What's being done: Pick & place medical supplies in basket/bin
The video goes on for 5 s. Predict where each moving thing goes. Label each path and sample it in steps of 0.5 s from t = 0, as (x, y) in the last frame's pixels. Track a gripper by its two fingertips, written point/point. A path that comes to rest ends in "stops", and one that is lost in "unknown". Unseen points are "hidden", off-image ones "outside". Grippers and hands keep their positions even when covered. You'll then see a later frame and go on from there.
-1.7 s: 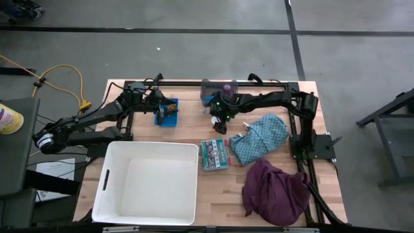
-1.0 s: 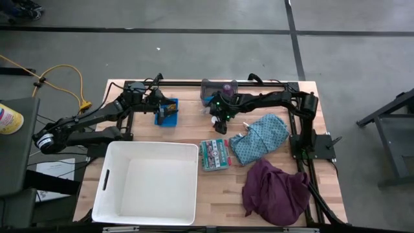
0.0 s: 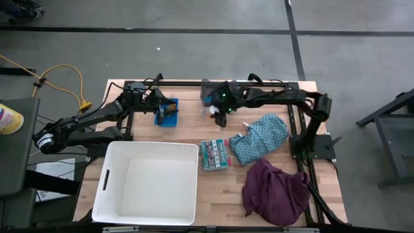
orange pill bottle with white cap: (213, 111) (207, 107) (202, 104) (193, 105) (189, 107) (188, 109) (188, 110) (189, 111) (188, 112) (186, 113) (184, 114)
robot's left gripper: (176, 101)/(178, 109) (176, 101)/(178, 109) (176, 101)/(178, 109) (176, 101)/(178, 109) (176, 101)/(178, 108) (176, 101)/(178, 108) (176, 101)/(178, 108) (177, 100)/(178, 108) (179, 105)/(180, 114) (181, 109)/(181, 119) (182, 109)/(182, 119)
robot's right gripper: (210, 116)/(211, 110) (206, 112)/(207, 105) (199, 108)/(201, 100) (192, 108)/(194, 101) (186, 111)/(188, 104) (186, 113)/(188, 105) (186, 113)/(188, 106) (186, 113)/(188, 106) (187, 115)/(189, 108) (185, 119)/(186, 111) (180, 118)/(181, 111)

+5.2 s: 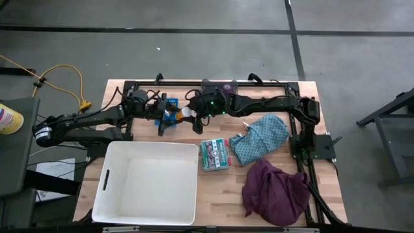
orange pill bottle with white cap: (183, 113) (183, 113) (183, 114) (183, 114) (183, 113) (183, 113) (183, 113) (183, 112) (182, 110) (171, 106) (168, 112)
robot's left gripper: (182, 109)/(182, 119) (182, 109)/(182, 119) (182, 110)/(182, 118) (182, 111)/(182, 118) (182, 110)/(182, 117) (182, 110)/(182, 117) (182, 110)/(182, 117) (182, 110)/(182, 117) (182, 108)/(182, 115) (168, 105)/(171, 109) (161, 113)/(165, 118)
robot's right gripper: (180, 119)/(181, 111) (181, 119)/(181, 111) (181, 119)/(181, 111) (181, 121)/(181, 112) (181, 122)/(182, 111) (191, 120)/(192, 109) (196, 117)/(198, 107) (196, 117)/(198, 107) (195, 116)/(197, 106) stops

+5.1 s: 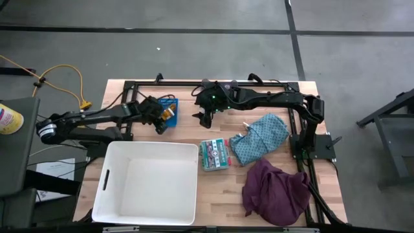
robot's left gripper: (162, 114)/(165, 119) (160, 114)/(165, 119) (161, 113)/(166, 118) (161, 111)/(167, 116) (167, 100)/(171, 107) (174, 101)/(176, 110) stops
robot's right gripper: (193, 115)/(195, 105) (193, 115)/(195, 105) (193, 115)/(195, 105) (193, 115)/(195, 105) (193, 115)/(195, 105) (193, 115)/(195, 105) (193, 115)/(195, 105) (193, 115)/(195, 105) (193, 115)/(195, 105) (209, 121)/(208, 111) (213, 120)/(211, 110)

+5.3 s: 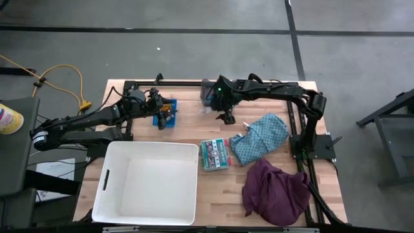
robot's right gripper: (216, 119)/(213, 109) (211, 116)/(209, 107) (211, 110)/(208, 100) (211, 113)/(208, 104) (210, 116)/(207, 107) (217, 119)/(215, 109) (227, 129)/(229, 120) (236, 123)/(239, 115) (236, 119)/(240, 110) stops

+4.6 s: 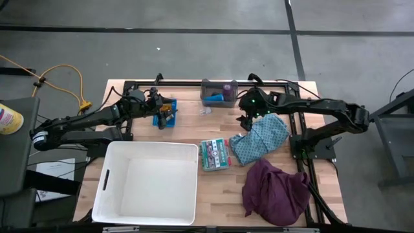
robot's left gripper: (174, 99)/(177, 108) (174, 99)/(177, 107) (171, 96)/(176, 103) (185, 91)/(189, 98) (199, 89)/(202, 97) (202, 103)/(205, 110) stops

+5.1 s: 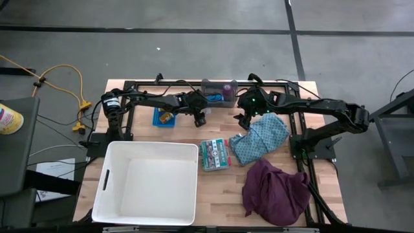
small clear plastic packet: (206, 111) (206, 111) (206, 111) (204, 109) (200, 105) (197, 102) (188, 103) (179, 106) hidden hidden hidden
robot's left gripper: (202, 105)/(205, 112) (204, 106)/(206, 113) (203, 107)/(205, 113) (204, 108)/(205, 113) (205, 105)/(207, 111) (195, 100)/(199, 105) (180, 98)/(184, 103) (168, 101)/(173, 104) (160, 106)/(166, 108) (156, 109)/(162, 111) (156, 109)/(163, 112)

